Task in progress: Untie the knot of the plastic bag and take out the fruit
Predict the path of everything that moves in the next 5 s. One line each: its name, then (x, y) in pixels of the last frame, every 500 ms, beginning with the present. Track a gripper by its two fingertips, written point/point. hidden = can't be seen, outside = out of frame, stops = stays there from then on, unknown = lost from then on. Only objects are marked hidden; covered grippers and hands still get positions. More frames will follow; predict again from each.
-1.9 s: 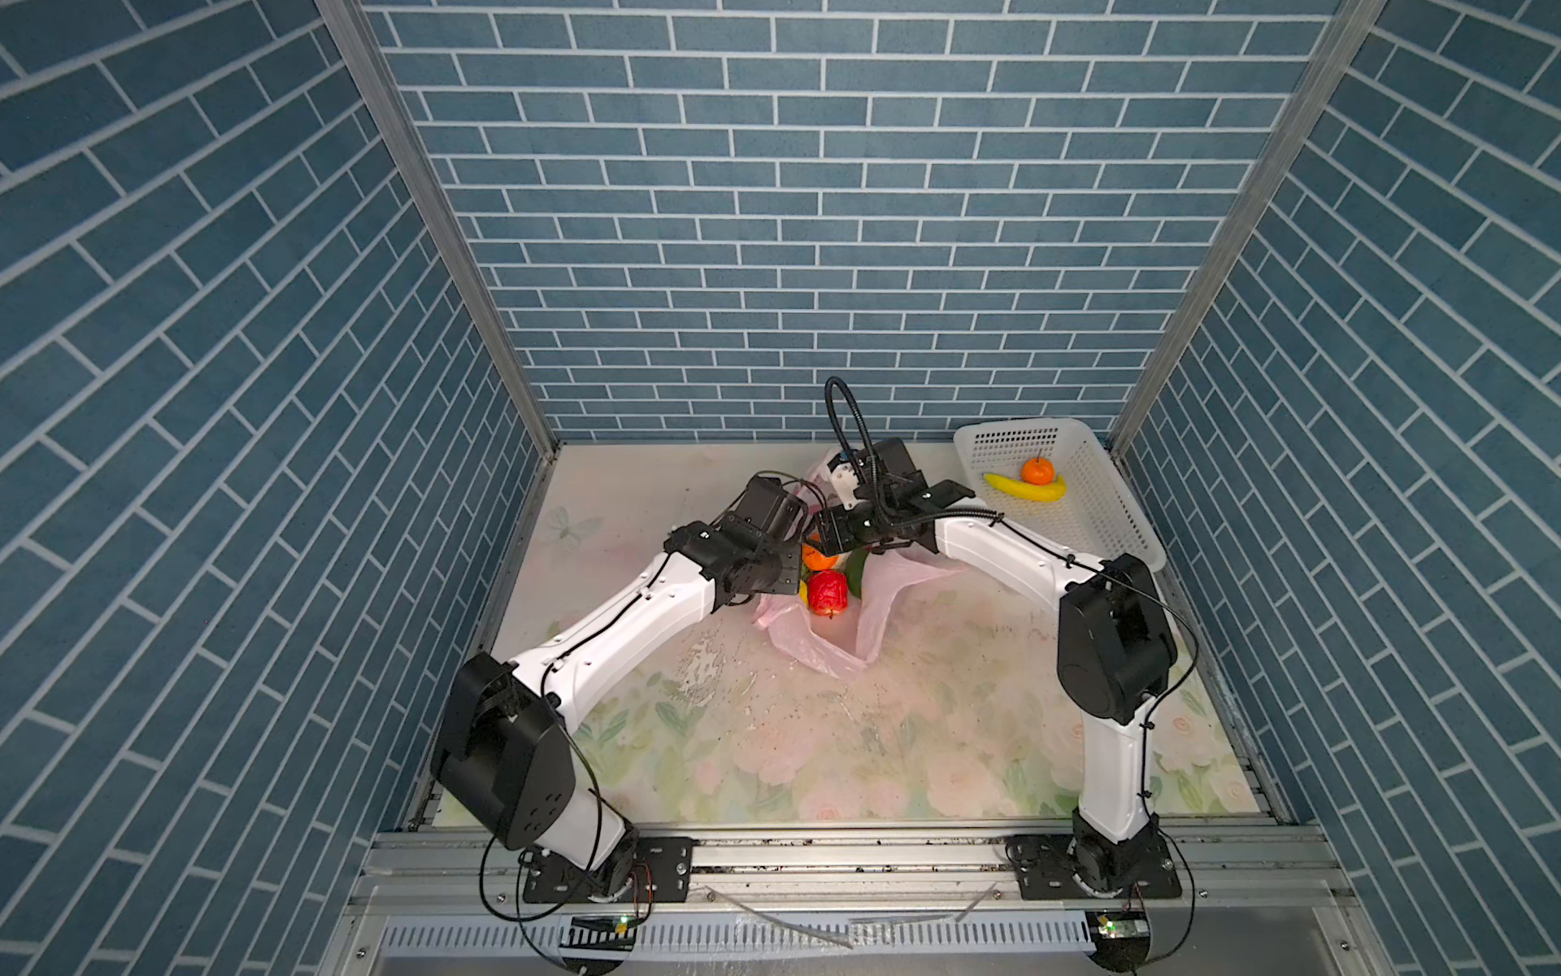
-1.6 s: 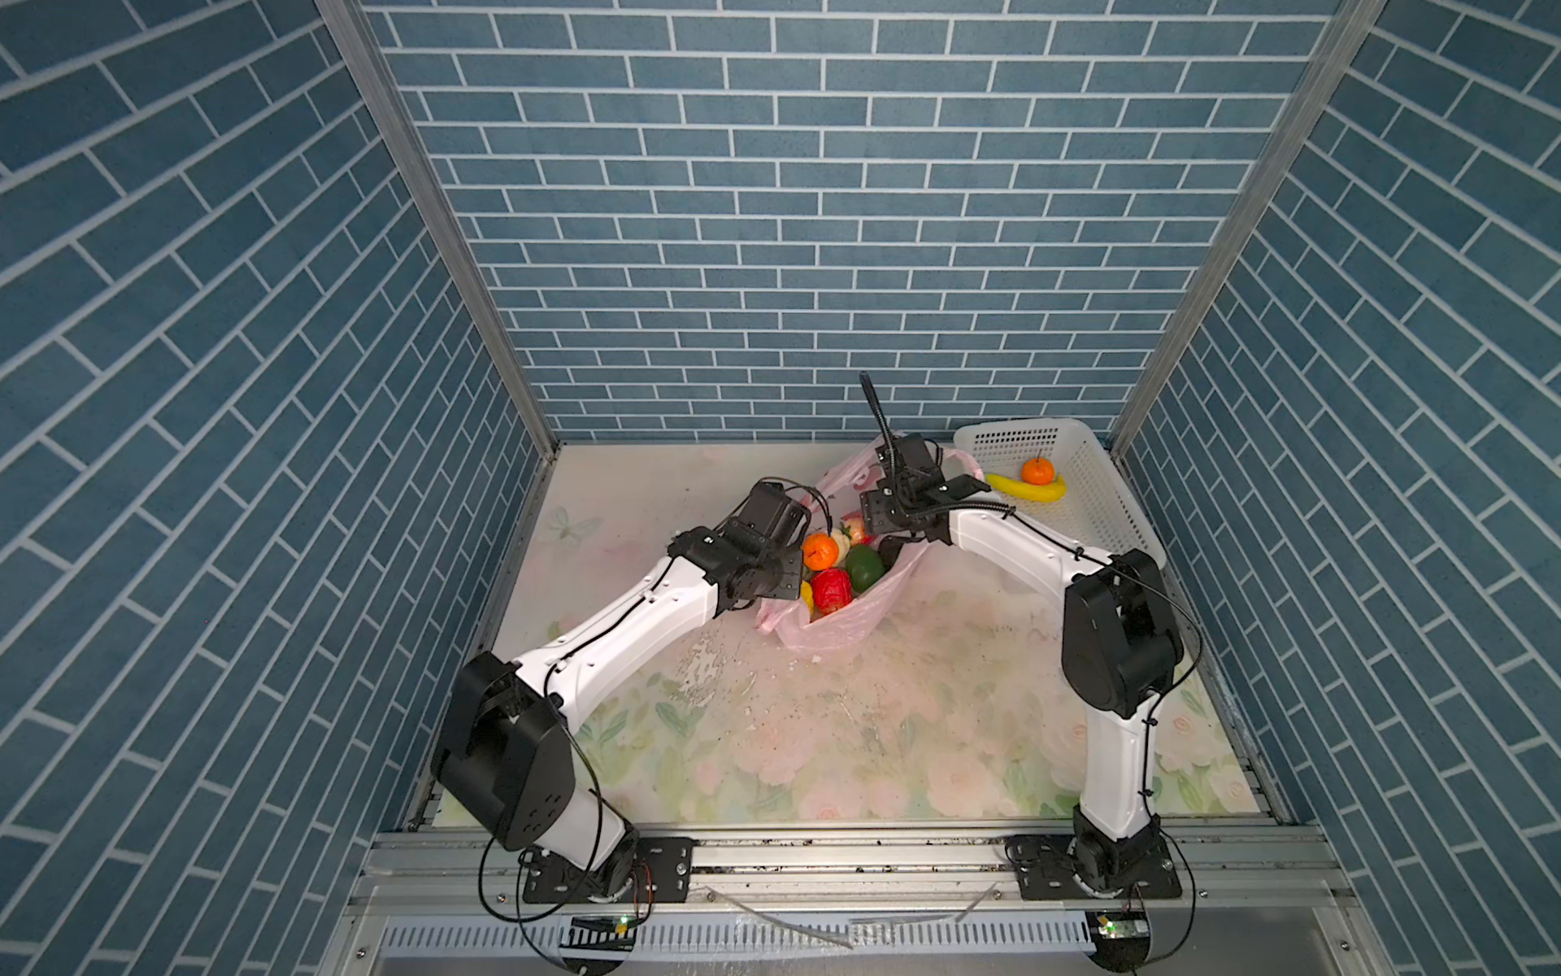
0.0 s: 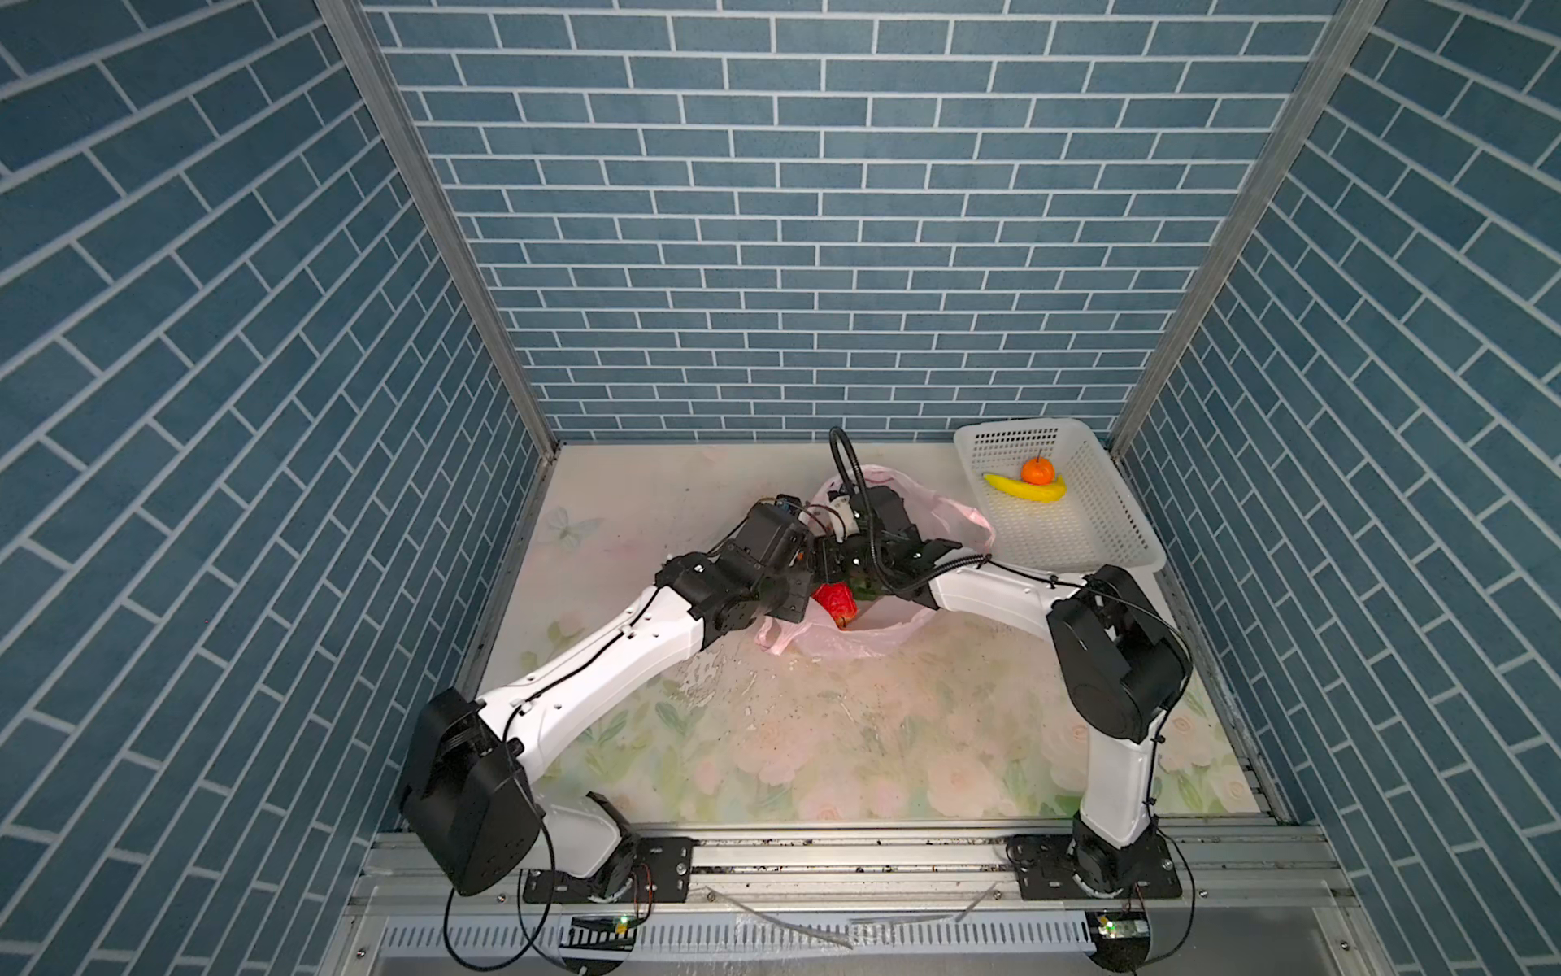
pink plastic bag: (873, 566) (873, 559) (844, 590) (850, 600) (853, 605) (851, 602) (859, 592) (859, 592) (864, 591) (873, 580) (878, 571)
large red fruit: (834, 603) (834, 608) (824, 622) (823, 624) (824, 624) (827, 621) (837, 614) (845, 595) (845, 536) (872, 468) (951, 439)
small orange: hidden (817, 571) (812, 576) (812, 577) (812, 577) (812, 574) (816, 589) (823, 603) stops
robot's left gripper: (791, 582)/(792, 583) (782, 581)/(784, 582) (783, 598)/(784, 598) (778, 631)/(779, 631) (781, 625)/(782, 625) (780, 625)/(781, 625) (785, 613)/(786, 614) (786, 602)/(787, 603) stops
robot's right gripper: (791, 555)/(824, 548) (794, 629)/(817, 616) (807, 702)/(826, 683) (816, 633)/(849, 623) (814, 614)/(849, 611) (807, 613)/(844, 610) (821, 617)/(853, 613) (827, 595)/(859, 590) (818, 559)/(848, 551) (840, 483)/(867, 481) (942, 395)/(968, 405)

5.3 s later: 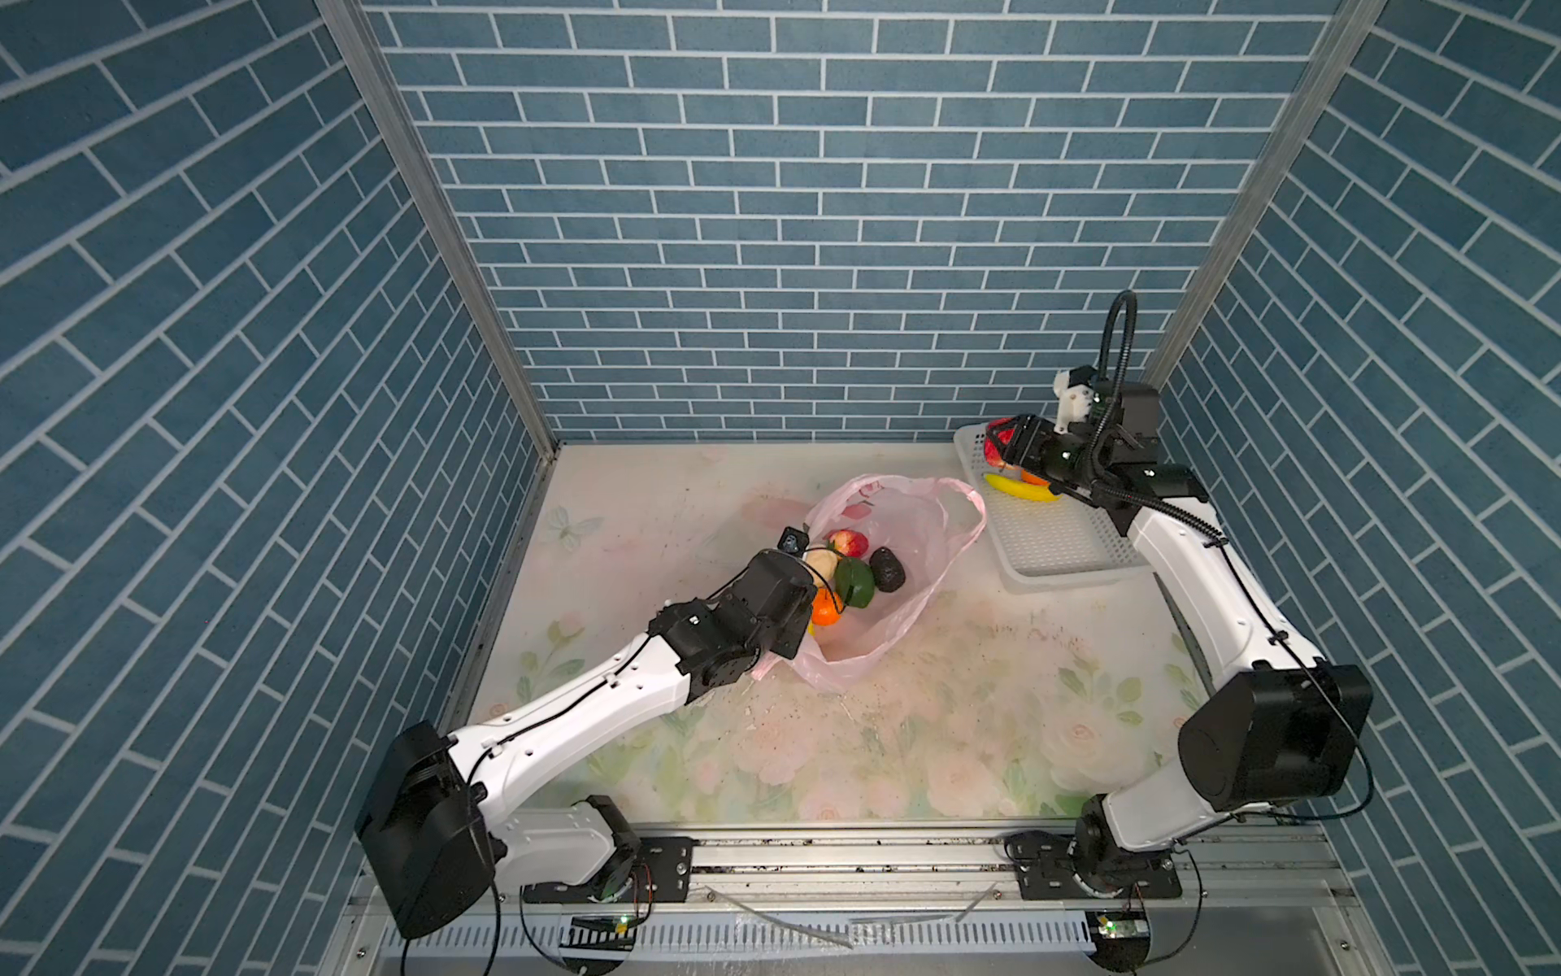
large red fruit: (1002, 447) (1036, 521) (1040, 549) (1046, 549) (1046, 549) hidden (1046, 549) stops
robot's left gripper: (785, 602)/(786, 602) (784, 620)/(785, 621) (786, 618)/(787, 618) (785, 616)/(786, 616) (785, 614)/(786, 614) (785, 609)/(786, 610) (774, 600)/(775, 600) (772, 615)/(773, 615) (775, 655)/(777, 656) (777, 646)/(777, 646) (777, 630)/(778, 630)
robot's right gripper: (992, 431)/(1021, 446) (1019, 511)/(1049, 529) (1023, 524)/(1062, 544) (1000, 467)/(1043, 484) (888, 460)/(926, 458) (821, 519)/(851, 509) (832, 566)/(856, 557) (819, 582)/(848, 570) (821, 583)/(856, 574) (811, 596)/(845, 587) (827, 631)/(863, 621)

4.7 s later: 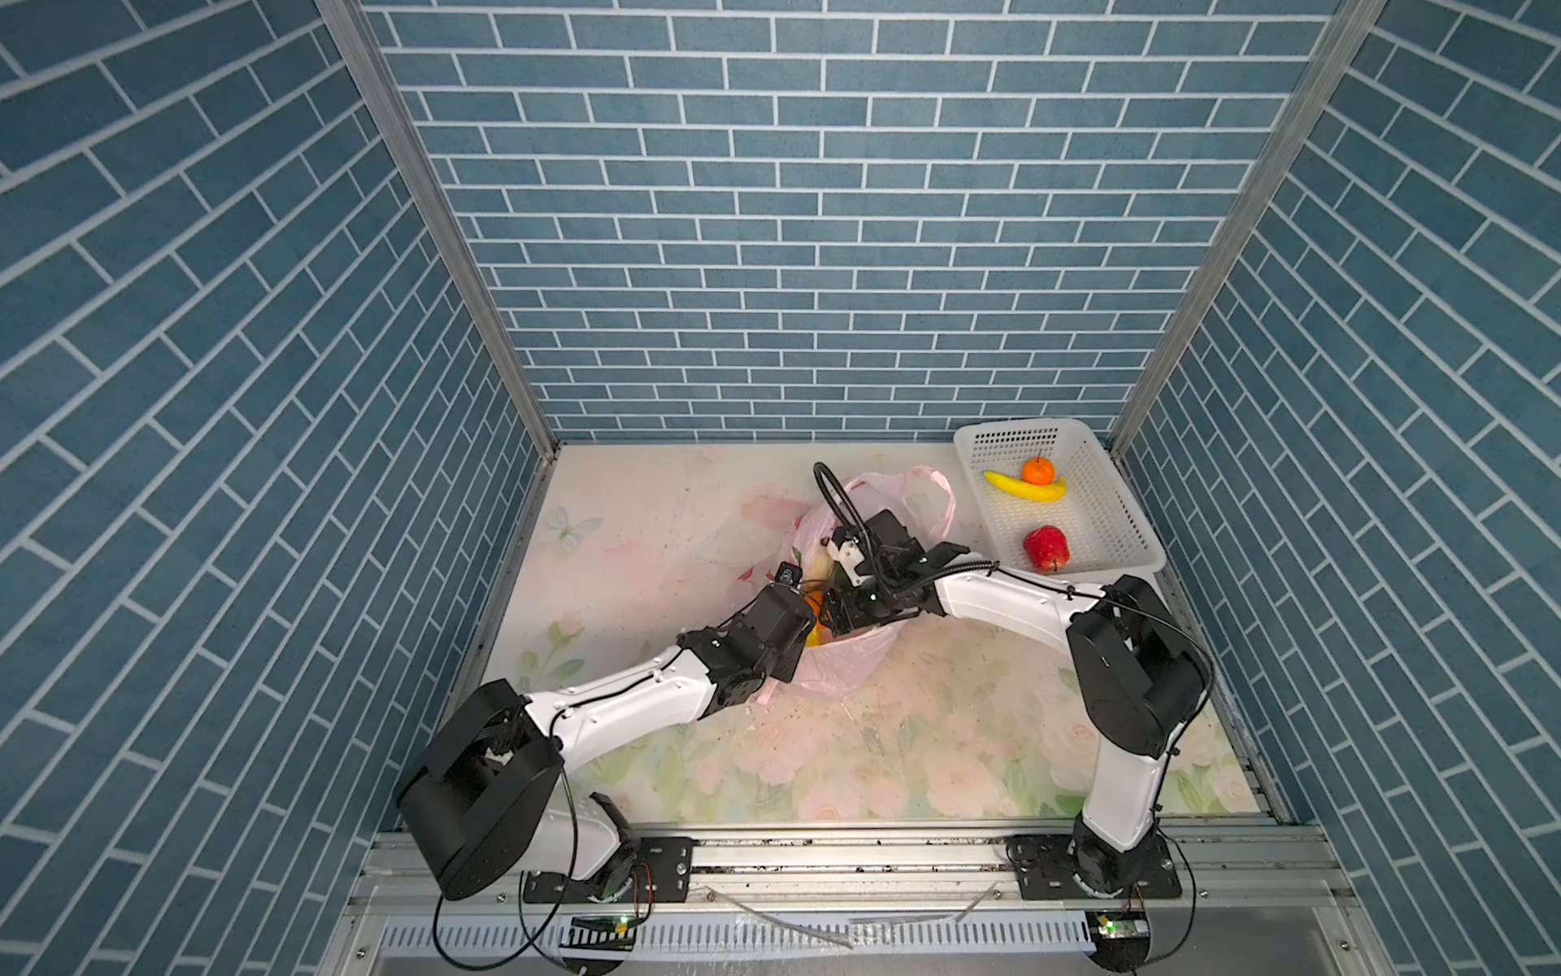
small orange: (820, 605) (820, 605) (820, 600) (817, 595) (822, 590) (834, 576) (837, 537) (985, 449) (1013, 513) (1027, 539) hidden
robot's right gripper: (821, 619)/(856, 609) (825, 628)/(861, 618) (813, 613)/(849, 605) (807, 604)/(836, 599) (809, 596)/(838, 591) (823, 582)/(853, 578) (824, 545)/(853, 541) (967, 449)/(995, 457) (1016, 519)/(1045, 535) (1016, 520)/(1048, 535) (1002, 501)/(1038, 514)

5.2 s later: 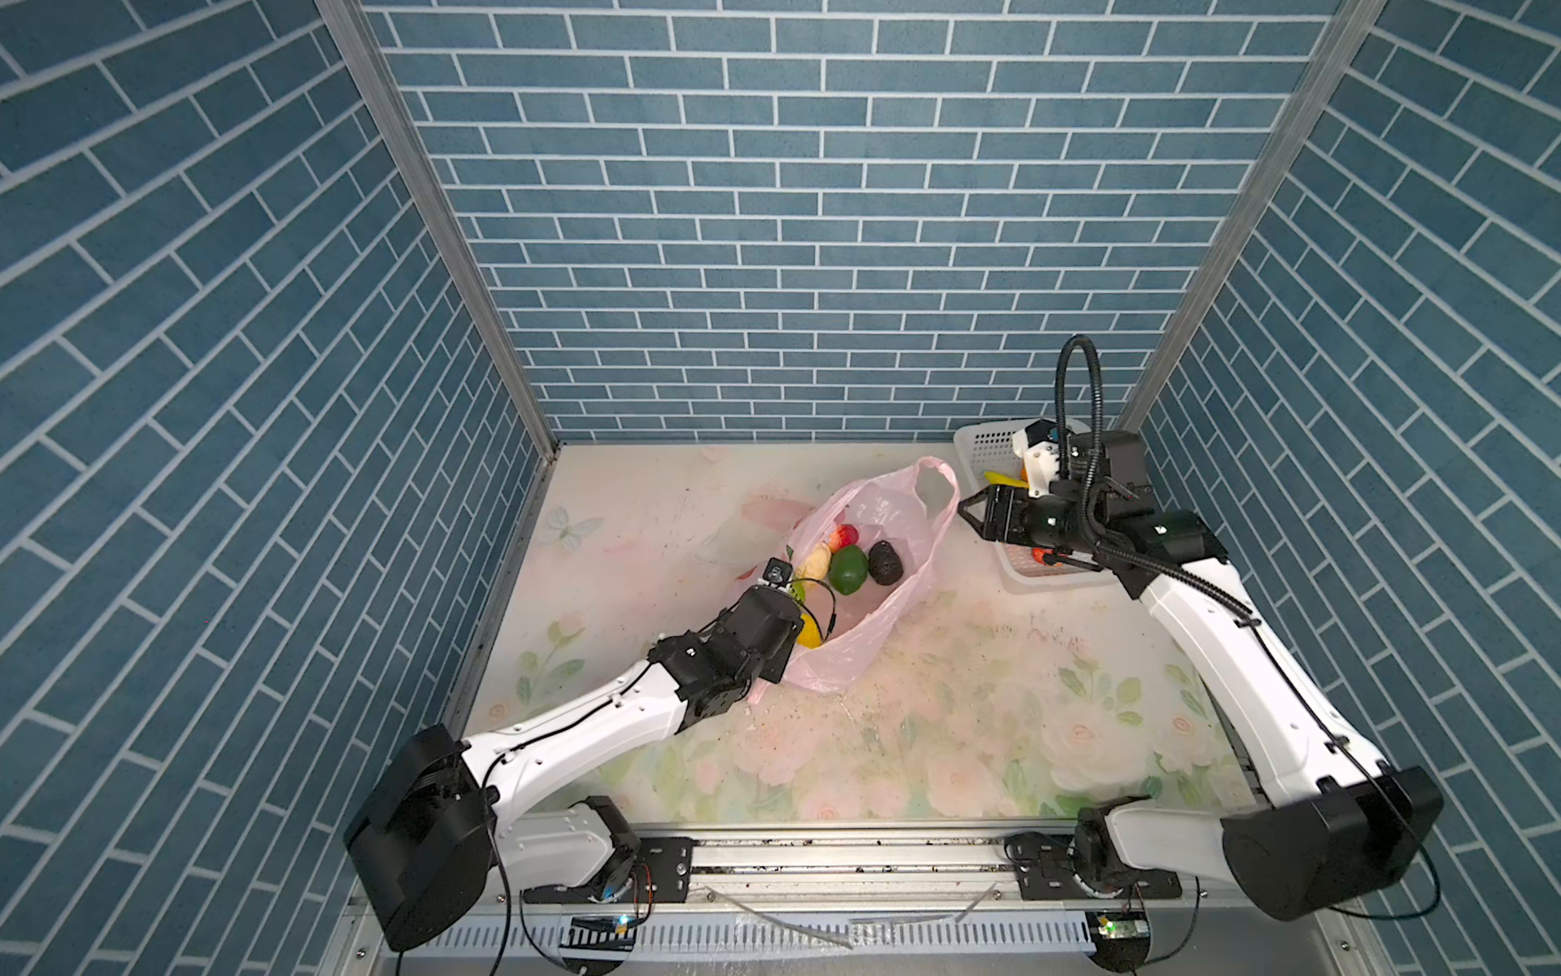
pink plastic bag: (859, 573) (856, 576) (853, 587) (846, 631) (843, 636) (839, 632) (839, 634) (842, 634) (844, 627) stops
yellow lemon: (805, 630) (805, 630) (804, 634) (787, 653) (783, 651) (785, 649) hidden (795, 634) (827, 642) (903, 541) (970, 489)
dark avocado: (883, 564) (883, 564) hidden hidden hidden hidden hidden hidden hidden hidden (885, 595)
red-yellow apple: (842, 539) (842, 540) (842, 546) (842, 571) hidden (843, 558) (846, 564) hidden hidden hidden (844, 561)
robot's left gripper: (768, 625)/(769, 625) (766, 623)/(767, 624) (760, 626)/(761, 627) (740, 660)/(741, 660) (730, 669)/(731, 669) (747, 657)/(748, 657) (748, 659)/(749, 659) (750, 661)/(751, 661) (761, 645)/(763, 646) stops
robot's right gripper: (962, 507)/(997, 513) (879, 534)/(909, 531) (831, 607)/(856, 595) (830, 706)/(853, 690) (794, 655)/(821, 637) (764, 656)/(797, 633) (761, 645)/(778, 634) (774, 625)/(791, 616) (810, 627)/(828, 618) (868, 538)/(887, 531) (996, 452)/(1016, 455)

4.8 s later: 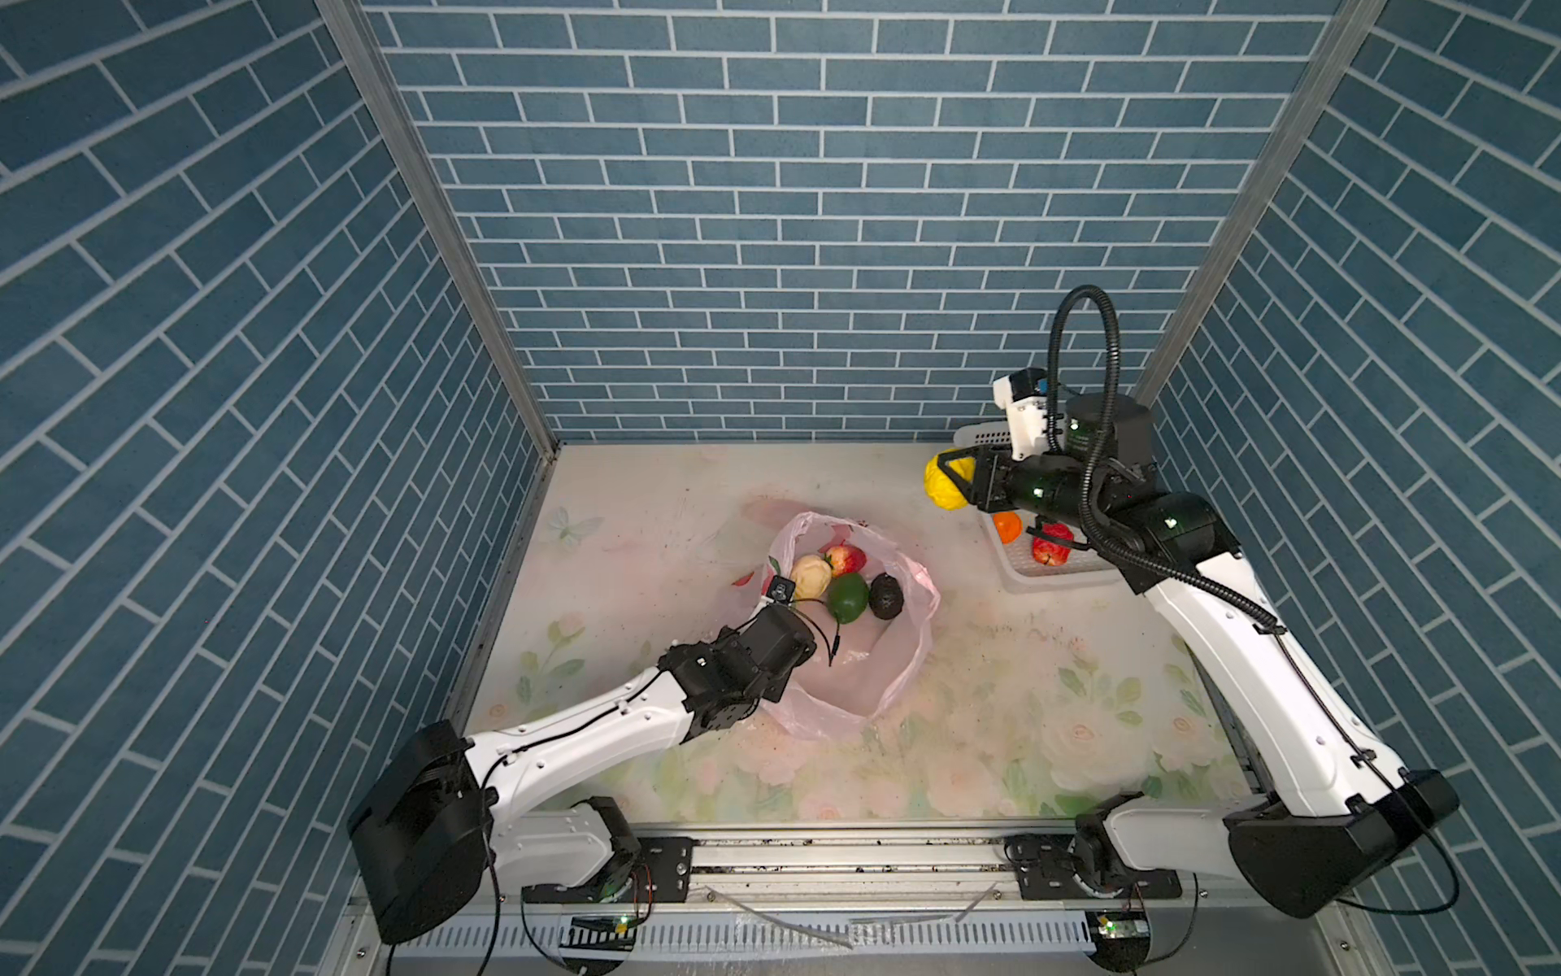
yellow lemon: (949, 481) (1002, 502) (1041, 527) (1029, 556) (1027, 554) hidden hidden (1034, 551) stops
robot's right gripper: (943, 459)/(964, 458) (1029, 472)/(1048, 478) (1031, 488)/(1067, 500) (1026, 473)/(1069, 486) (920, 472)/(967, 469) (839, 546)/(884, 527) (824, 619)/(865, 587) (823, 668)/(856, 634) (835, 683)/(867, 650) (823, 609)/(868, 596) (816, 596)/(860, 592)

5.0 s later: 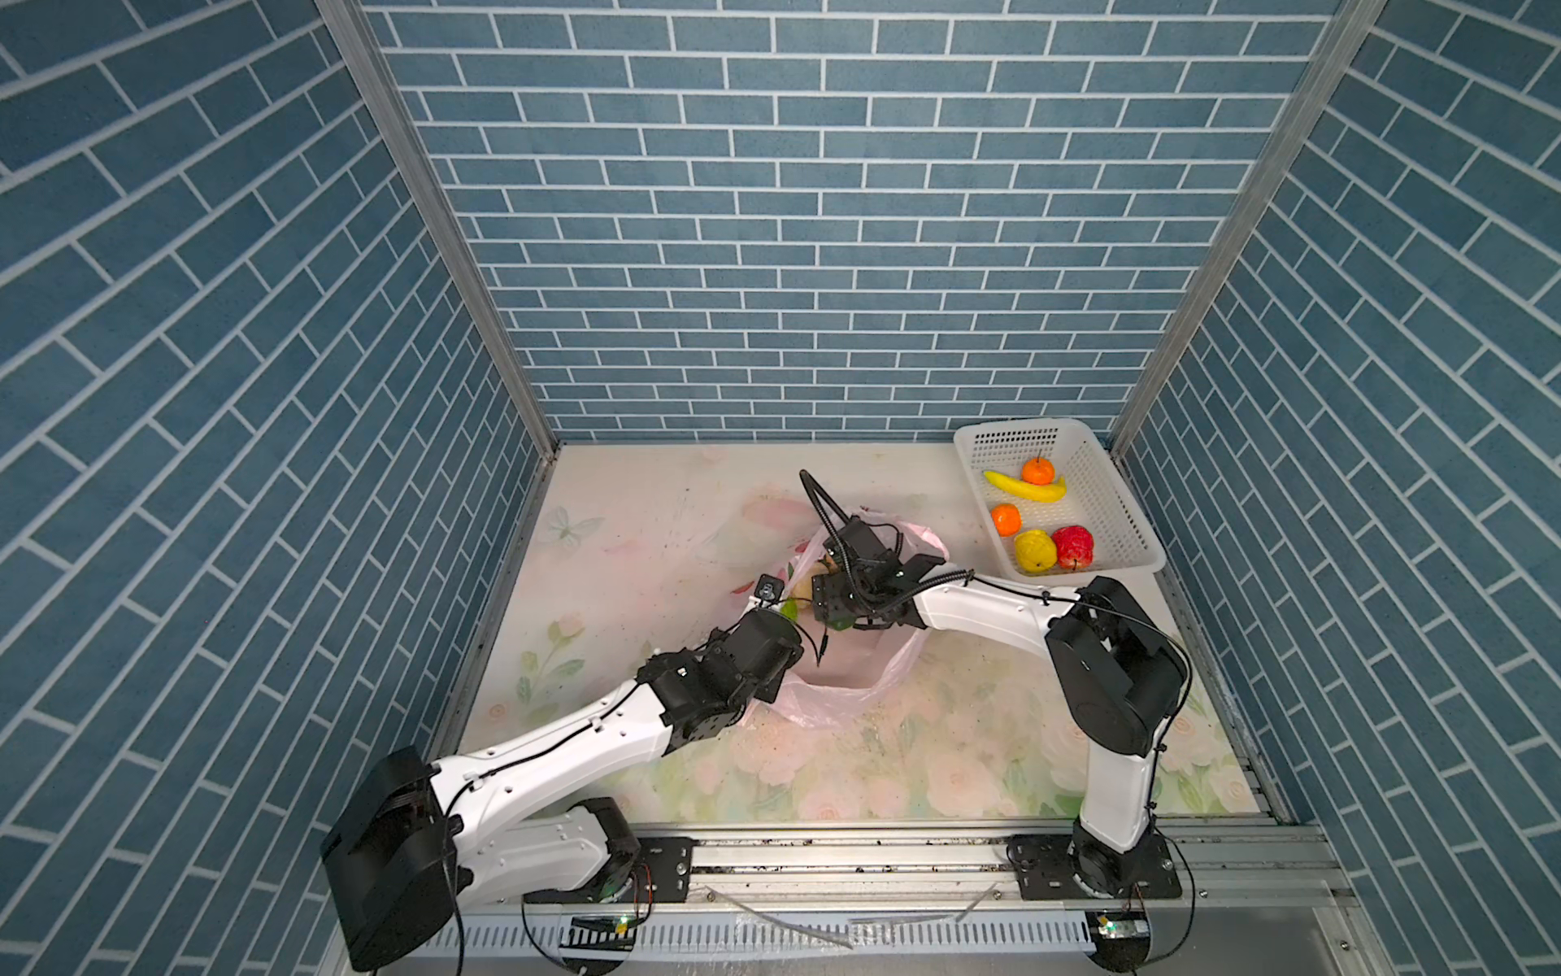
green avocado: (842, 603) (842, 603) (844, 600) (846, 576) (934, 456) (1014, 486) (1046, 502) (1057, 505) hidden hidden (1056, 515)
robot's right gripper: (816, 596)/(860, 592) (824, 601)/(858, 600) (823, 602)/(858, 596) (830, 577)/(866, 566) (918, 451)/(958, 451) (1027, 463)/(1065, 476) (1018, 504)/(1060, 520) (1025, 488)/(1075, 507) (954, 459)/(1008, 467) (842, 506)/(893, 493) (819, 613)/(862, 587)

